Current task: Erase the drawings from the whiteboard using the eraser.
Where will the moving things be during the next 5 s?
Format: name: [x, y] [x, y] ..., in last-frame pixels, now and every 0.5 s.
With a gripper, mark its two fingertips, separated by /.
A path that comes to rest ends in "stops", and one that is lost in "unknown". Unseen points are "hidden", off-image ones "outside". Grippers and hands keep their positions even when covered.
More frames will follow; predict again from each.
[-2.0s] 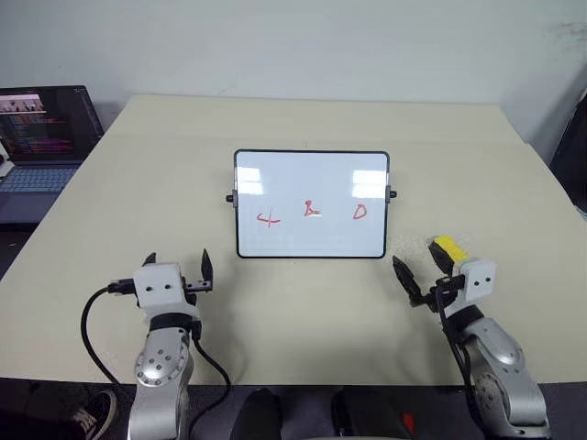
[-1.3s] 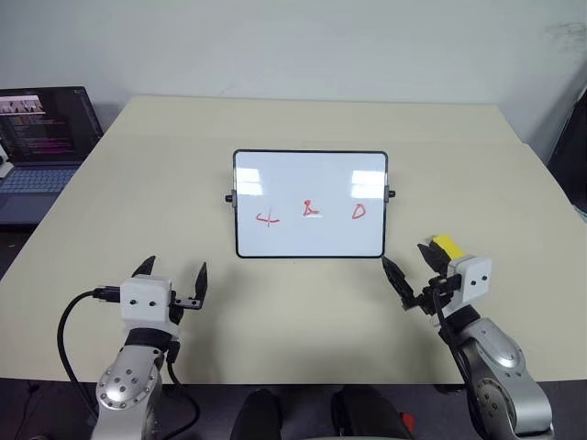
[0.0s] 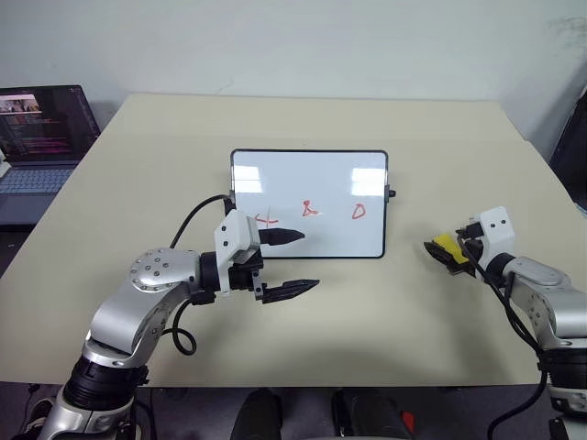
yellow and black eraser: [448, 251] [449, 250] [446, 253] [391, 257] [327, 250] [302, 235] [280, 215] hidden hidden hidden hidden
left gripper: [305, 236]/[320, 281] [303, 239]/[318, 284] [298, 244]/[315, 286] [256, 248]/[280, 282] [220, 243]/[251, 270] [215, 237]/[246, 264] stops
right gripper: [424, 242]/[456, 231] [431, 244]/[451, 236] [427, 248]/[447, 240] [372, 256]/[389, 244] [309, 253]/[322, 236] [287, 240]/[298, 224] [269, 223]/[278, 207] [265, 224]/[273, 208] [261, 226]/[268, 209] [257, 236]/[262, 220] [261, 235]/[267, 218]

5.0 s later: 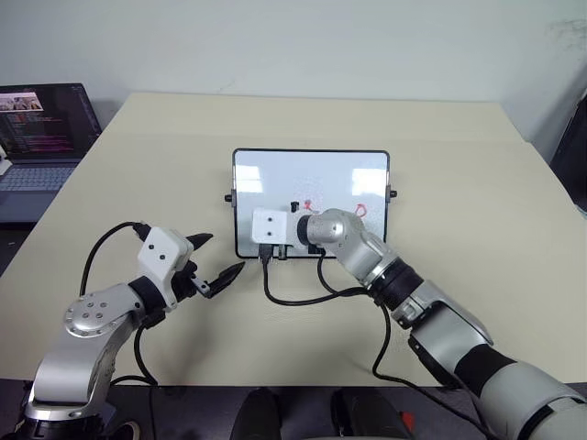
yellow and black eraser: hidden hidden hidden hidden hidden hidden [304, 216] [349, 242] [310, 217] [316, 207] [314, 210]
left gripper: [214, 236]/[245, 262] [215, 235]/[246, 262] [221, 230]/[250, 258] [226, 229]/[255, 258] [226, 229]/[255, 258] [227, 227]/[255, 257] [239, 217]/[267, 247] [244, 200]/[271, 231] [245, 218]/[271, 249] stops
right gripper: [261, 235]/[267, 218] [264, 229]/[271, 213] [282, 225]/[288, 208] [280, 232]/[286, 215] [274, 237]/[280, 221] [273, 228]/[280, 212] [284, 219]/[301, 203] [331, 239]/[350, 228] [293, 218]/[309, 204] [300, 208]/[316, 195] [300, 213]/[315, 198]

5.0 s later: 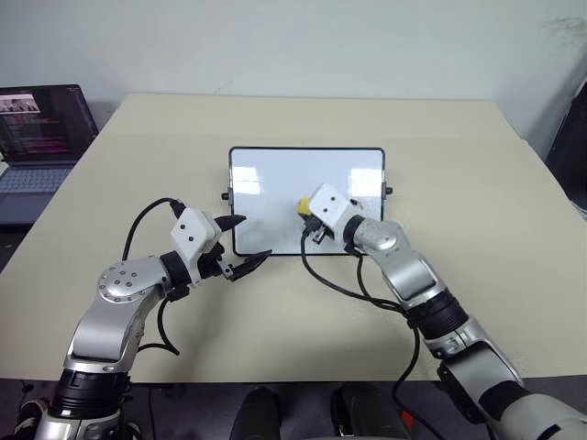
yellow and black eraser: [314, 210] [310, 210] [316, 205] [324, 212] [325, 205] [330, 212] [357, 240] [340, 213] [377, 197] [364, 214] [361, 212]
left gripper: [247, 217]/[272, 250] [247, 217]/[273, 250] [248, 218]/[274, 250] [249, 218]/[274, 250] [249, 219]/[274, 251] [255, 215]/[280, 248] [278, 219]/[297, 258] [262, 228]/[283, 264] [278, 220]/[298, 257] stops
right gripper: [300, 213]/[315, 198] [296, 214]/[309, 199] [303, 209]/[316, 194] [311, 216]/[323, 201] [311, 208]/[325, 193] [313, 214]/[329, 199] [340, 240]/[357, 227] [324, 214]/[340, 201] [363, 196]/[381, 185] [349, 214]/[367, 202] [347, 213]/[364, 200]

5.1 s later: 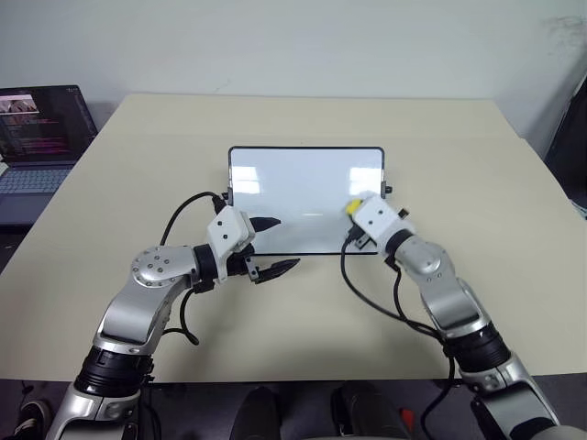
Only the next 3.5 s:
yellow and black eraser: [360, 212] [358, 225] [367, 210] [377, 219] [409, 230] [425, 247] stops
left gripper: [281, 221]/[301, 259] [282, 222]/[301, 260] [283, 224]/[301, 262] [292, 223]/[308, 263] [326, 226]/[335, 270] [360, 236]/[362, 284] [320, 230]/[335, 271] [216, 241]/[256, 258]
right gripper: [347, 213]/[363, 200] [344, 226]/[360, 214] [354, 211]/[370, 198] [363, 219]/[381, 207] [395, 227]/[416, 220] [412, 241]/[435, 237] [398, 237]/[432, 231] [382, 258]/[422, 247]

